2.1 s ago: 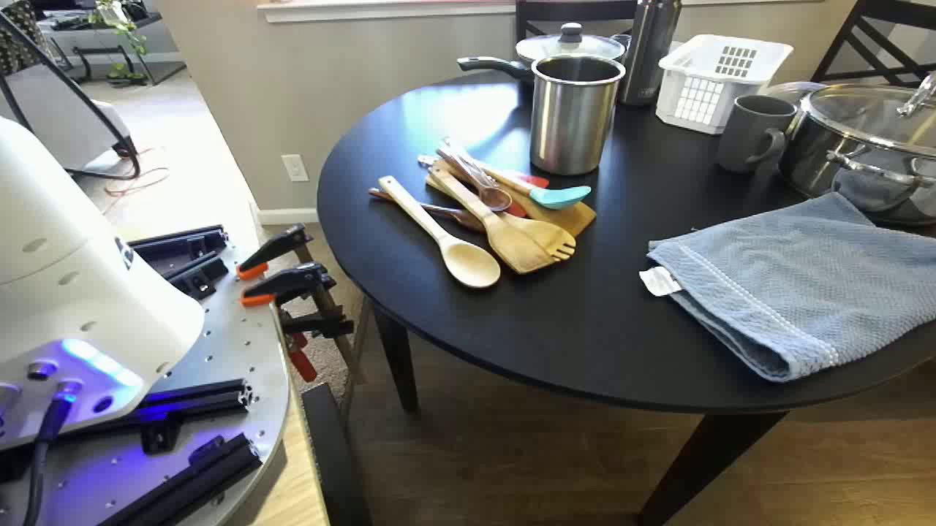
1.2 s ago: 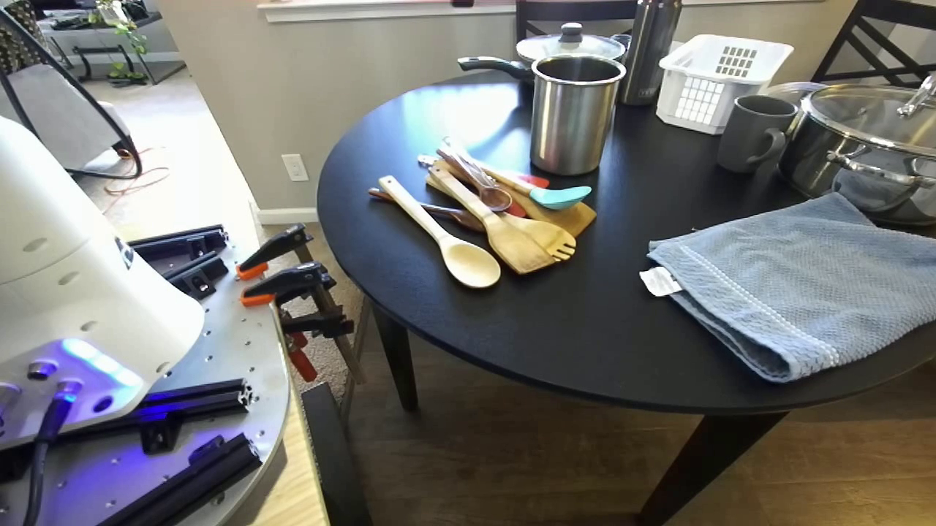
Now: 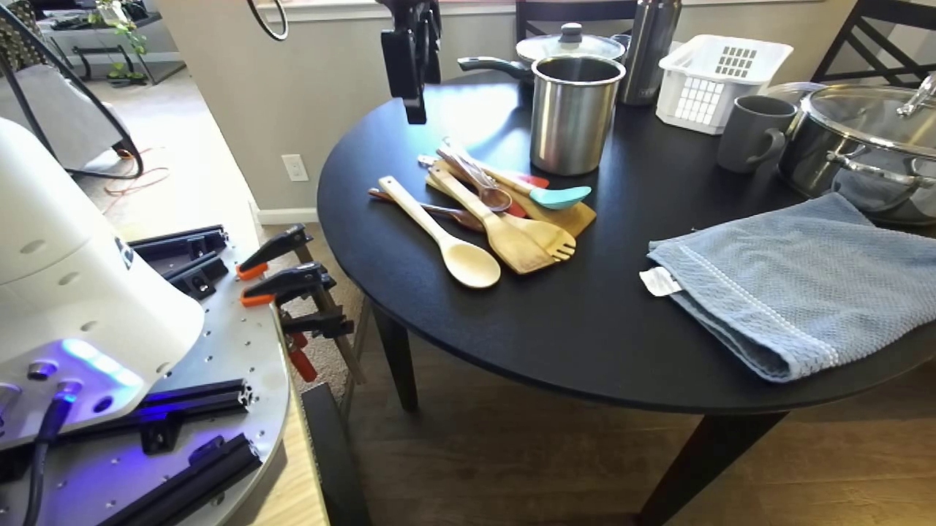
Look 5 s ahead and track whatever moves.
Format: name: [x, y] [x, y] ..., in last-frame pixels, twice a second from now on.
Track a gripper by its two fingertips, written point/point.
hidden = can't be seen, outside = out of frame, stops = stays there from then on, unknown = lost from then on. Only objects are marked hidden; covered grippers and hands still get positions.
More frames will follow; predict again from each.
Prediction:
pale wooden spoon: [445, 238] [445, 238] [445, 238] [445, 238] [445, 238] [445, 239] [446, 241] [446, 242] [497, 150] hidden hidden
gripper: [418, 122]/[432, 85] [419, 135]/[446, 101] [409, 184]/[452, 158] [393, 202]/[442, 181] [385, 233]/[435, 214] [403, 248]/[444, 229] [421, 243]/[439, 233] [427, 245]/[442, 237] [472, 178]/[487, 168] [545, 33]/[557, 19] outside

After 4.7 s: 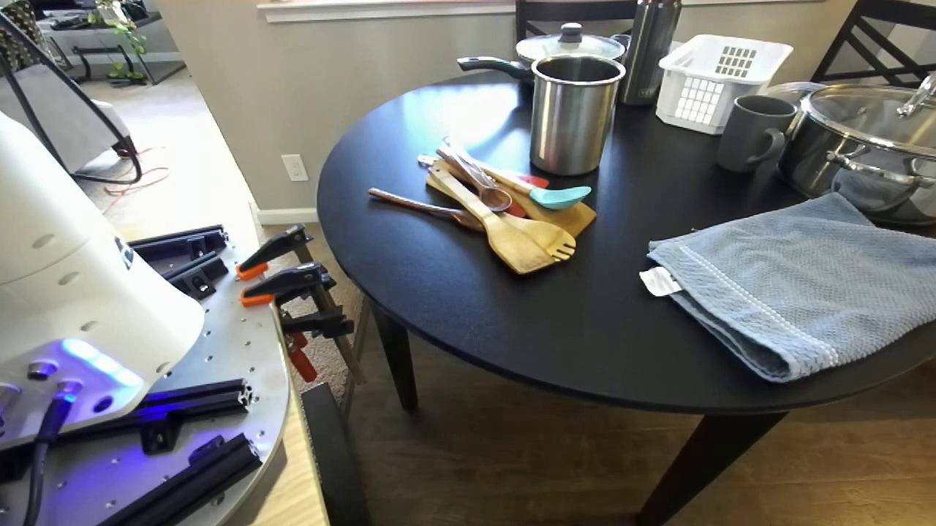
pale wooden spoon: hidden hidden hidden [621, 11] [615, 31] [615, 60] [616, 73] stops
gripper: outside outside outside outside [625, 16]/[629, 6] [605, 38]/[611, 23] [570, 37]/[586, 6] [511, 77]/[536, 44] [443, 185]/[479, 154] [429, 219]/[469, 191] [443, 200]/[483, 169]

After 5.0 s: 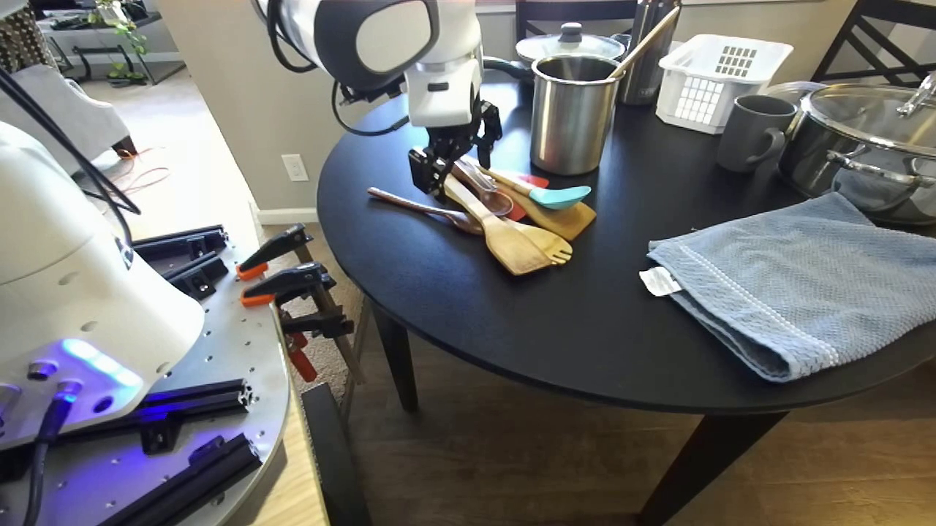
light wooden spatula: [493, 225] [493, 225] [493, 225] [493, 225] [493, 225] [493, 225] [493, 218] [495, 205] [505, 172] [521, 98] [538, 30]
small brown wooden spoon: [478, 181] [478, 181] [478, 181] [478, 181] [478, 181] [477, 181] [465, 184] [461, 182] stops
gripper: [443, 200]/[483, 169] [445, 210]/[490, 182] [436, 231]/[486, 208] [449, 244]/[500, 222] [456, 240]/[505, 217] [477, 242]/[521, 219] [487, 235]/[509, 221] [487, 223]/[501, 214] [501, 185]/[514, 176] [531, 106]/[545, 97] [565, 12]/outside

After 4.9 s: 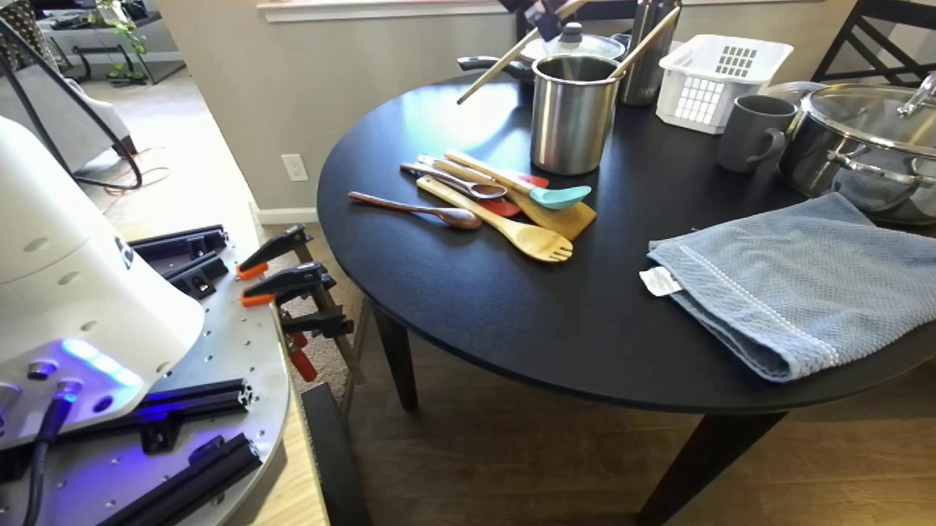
light wooden spatula: [535, 34] [558, 8] [582, 0] [591, 0] [601, 46] [599, 79] stops
gripper: [558, 34]/[570, 22] outside outside outside outside outside outside [509, 74]/[530, 51] [462, 157]/[494, 133] [466, 188]/[502, 166] [498, 200]/[530, 180]

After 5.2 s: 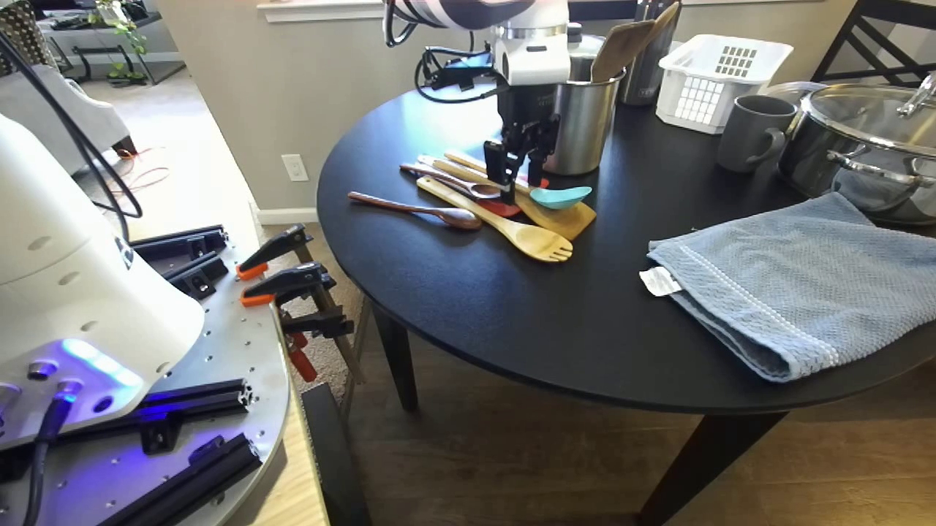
teal silicone spoon with wooden handle: [519, 183] [520, 188] [516, 190] [511, 191] [509, 191] [508, 192] [519, 153] [535, 87] [551, 21] [565, 12] [579, 12]
small brown wooden spoon: [456, 181] [452, 187] [445, 192] [440, 193] [433, 178] [427, 191] stops
gripper: [508, 203]/[534, 186] [523, 198]/[532, 192] [527, 195]/[529, 193] [506, 199]/[524, 186] [491, 207]/[509, 194] [496, 202]/[504, 197] [511, 163]/[517, 157] [547, 74]/[551, 69] [569, 2]/outside outside outside

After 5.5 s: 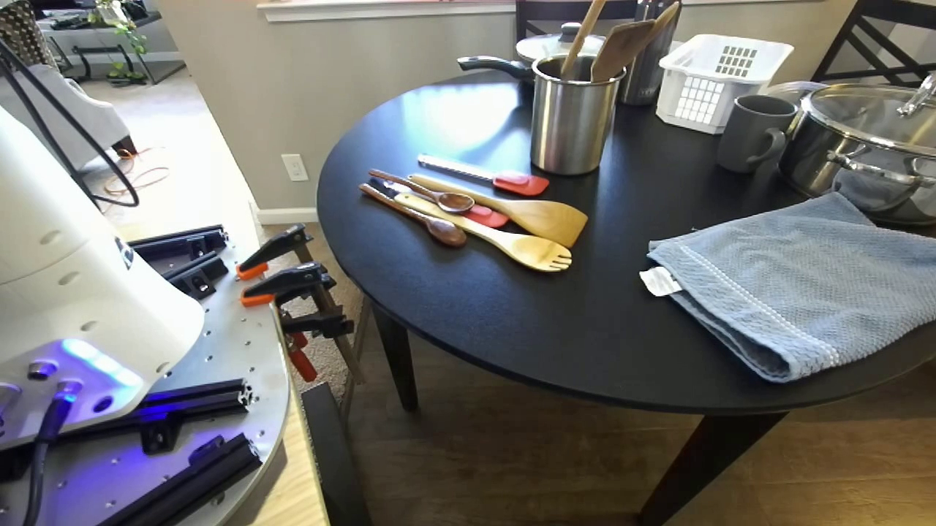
teal silicone spoon with wooden handle: [592, 12] [590, 45] [588, 70] stops
dark brown wooden spoon: [417, 216] [417, 216] [417, 216] [417, 216] [417, 216] [417, 216] [417, 216] [417, 217] [408, 223] [397, 229] [390, 232]
gripper: outside [611, 23]/[618, 13] [569, 33]/[586, 3] [495, 89]/[519, 52] [444, 196]/[478, 167] [440, 233]/[478, 209] [458, 236]/[497, 216] [462, 253]/[499, 234] [472, 252]/[490, 242] [476, 245]/[486, 239] [522, 206]/[531, 199]

